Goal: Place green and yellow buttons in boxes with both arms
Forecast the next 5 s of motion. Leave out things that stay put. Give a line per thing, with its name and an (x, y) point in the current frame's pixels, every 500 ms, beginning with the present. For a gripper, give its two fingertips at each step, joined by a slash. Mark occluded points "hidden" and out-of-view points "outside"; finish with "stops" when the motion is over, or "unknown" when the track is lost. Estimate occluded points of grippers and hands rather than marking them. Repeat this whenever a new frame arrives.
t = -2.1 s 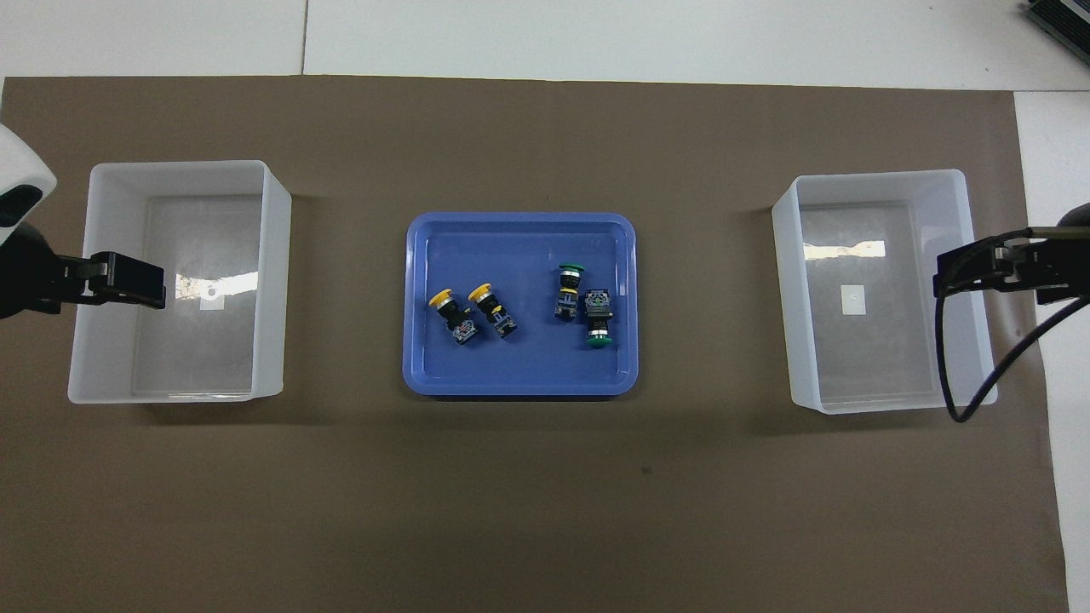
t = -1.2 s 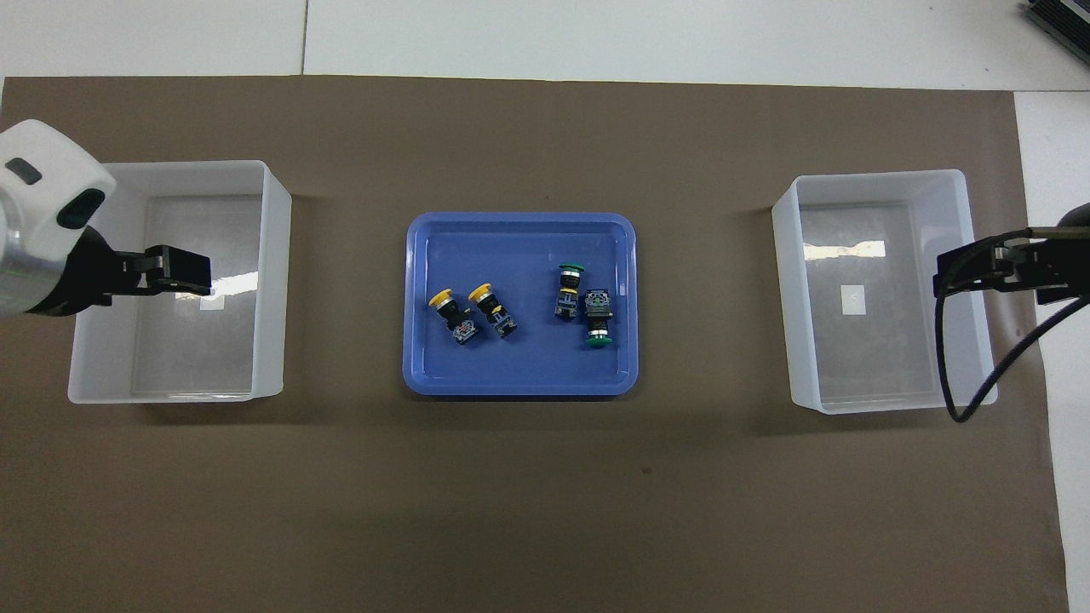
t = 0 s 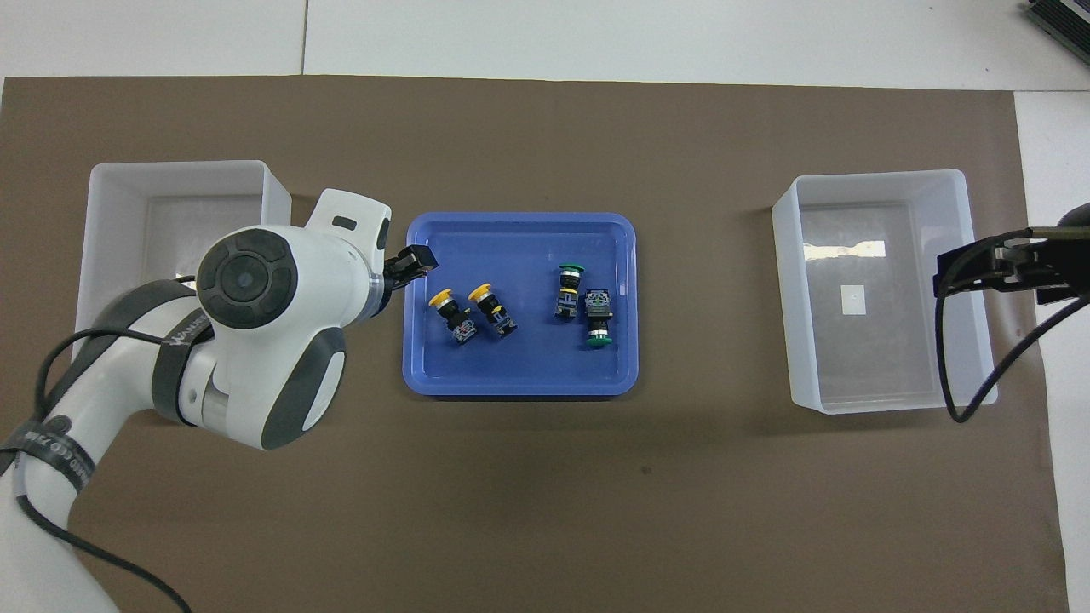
yellow push button: (453, 315) (453, 315) (453, 315) (455, 315) (454, 314) (453, 312) (413, 270) (345, 251) (263, 247) (204, 246) (186, 252)
robot's left gripper: (417, 267)/(359, 299) (453, 285)/(402, 318) (462, 289)/(415, 324) (469, 286)/(425, 325) (463, 293)/(437, 317) (455, 295)/(440, 309) (425, 250)/(408, 264) (345, 229)/(325, 242) (273, 231)/(250, 240) (206, 229)/(181, 234) (207, 237)/(184, 240)
robot's right gripper: (1039, 292)/(942, 286) (1039, 292)/(942, 286) (1039, 292)/(942, 286) (1039, 292)/(942, 286) (1039, 292)/(942, 286) (1039, 292)/(942, 286) (1035, 292)/(938, 287) (984, 271)/(891, 266) (869, 267)/(786, 258) (737, 269)/(663, 255) (648, 279)/(583, 263)

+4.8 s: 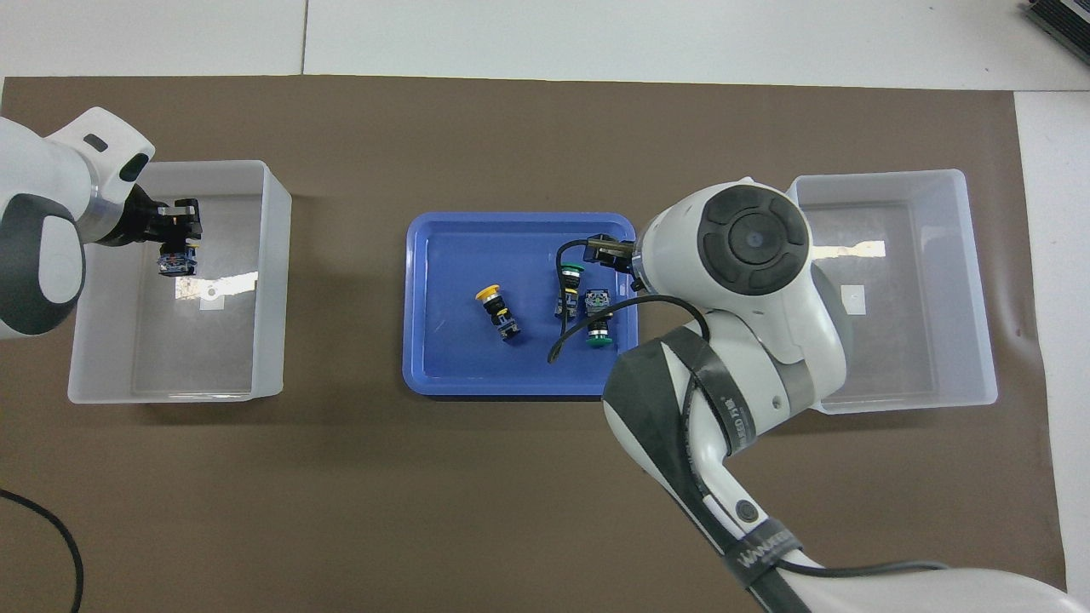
yellow push button: (177, 247) (203, 261) (218, 246) (227, 238) (227, 238) hidden hidden hidden (227, 238) stops
green push button: (569, 291) (569, 291) hidden hidden hidden hidden (845, 278) (863, 285) (881, 291) (891, 289) (892, 295)
robot's left gripper: (194, 230)/(169, 234) (216, 246)/(194, 249) (227, 243)/(182, 249) (206, 226)/(159, 232) (252, 215)/(208, 227) (327, 220)/(287, 239) (402, 235)/(366, 260) (474, 269)/(441, 294) (520, 297)/(489, 321) (528, 312)/(498, 334) (516, 315)/(500, 327)
robot's right gripper: (675, 273)/(607, 257) (609, 294)/(551, 280) (586, 298)/(540, 287) (571, 300)/(547, 295) (574, 287)/(554, 282) (694, 262)/(670, 257) (854, 289)/(829, 287) (899, 302)/(876, 303) (897, 301)/(876, 302) (906, 298)/(882, 299) (935, 281)/(875, 284)

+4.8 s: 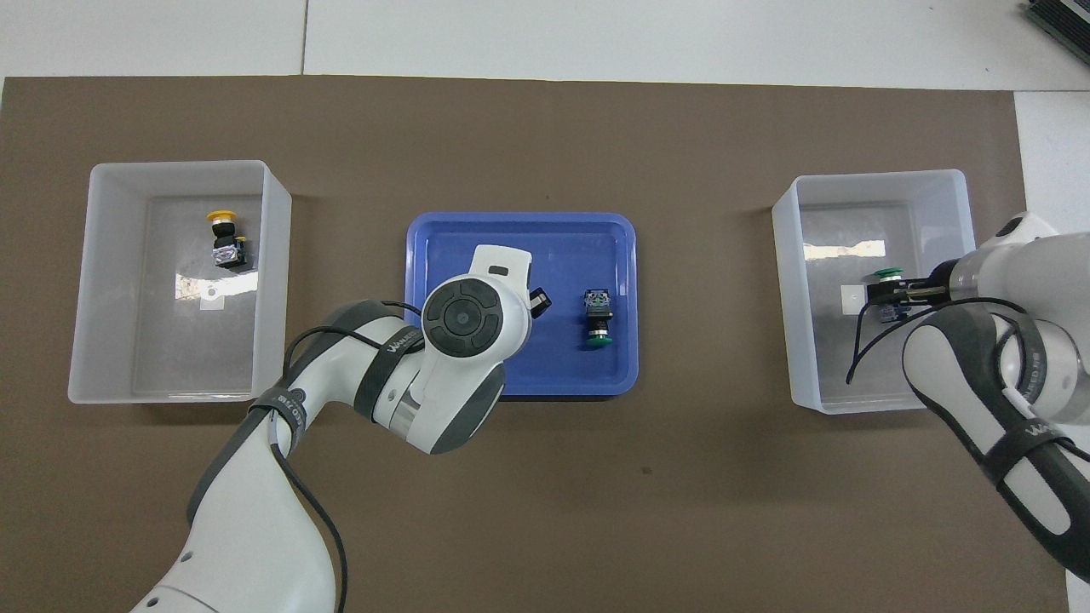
yellow push button: hidden hidden hidden (295, 239) (221, 238) (188, 256) (168, 281) (159, 285) (175, 290) (201, 301) (201, 301)
green push button: (598, 317) (598, 317) (598, 317) (598, 317) (598, 317) hidden hidden hidden (812, 271) (863, 286) (854, 295)
robot's left gripper: (520, 318)/(504, 330) (492, 293)/(476, 307) (392, 260)/(373, 274) (318, 252)/(296, 263) (239, 255)/(215, 261) (198, 280)/(174, 283) (178, 308)/(155, 310) (169, 309)/(146, 311) (168, 297)/(115, 299) (144, 284)/(81, 285) (134, 263)/(64, 268)
robot's right gripper: (930, 290)/(873, 293) (893, 261)/(829, 262) (762, 263)/(694, 258) (657, 270)/(592, 270) (624, 293)/(565, 299) (620, 309)/(569, 313) (608, 307)/(582, 308) (703, 271)/(674, 268) (855, 267)/(824, 268) (869, 285)/(842, 289) (864, 287)/(838, 293)

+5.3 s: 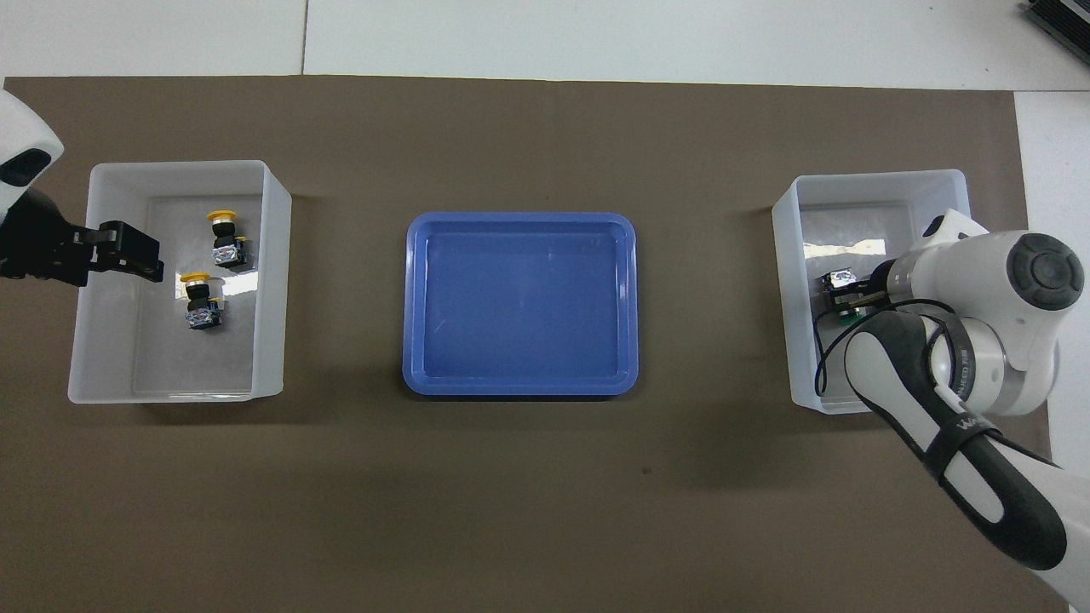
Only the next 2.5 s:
robot's left gripper: (153, 270)/(81, 275) (125, 280)/(43, 286) (123, 277)/(27, 283) (115, 262)/(20, 269) (122, 263)/(28, 269) (129, 271)/(36, 273)
robot's right gripper: (861, 289)/(831, 296) (904, 267)/(842, 280) (958, 272)/(881, 273) (1038, 276)/(947, 274) (1057, 277)/(963, 274) (1053, 278)/(960, 276)

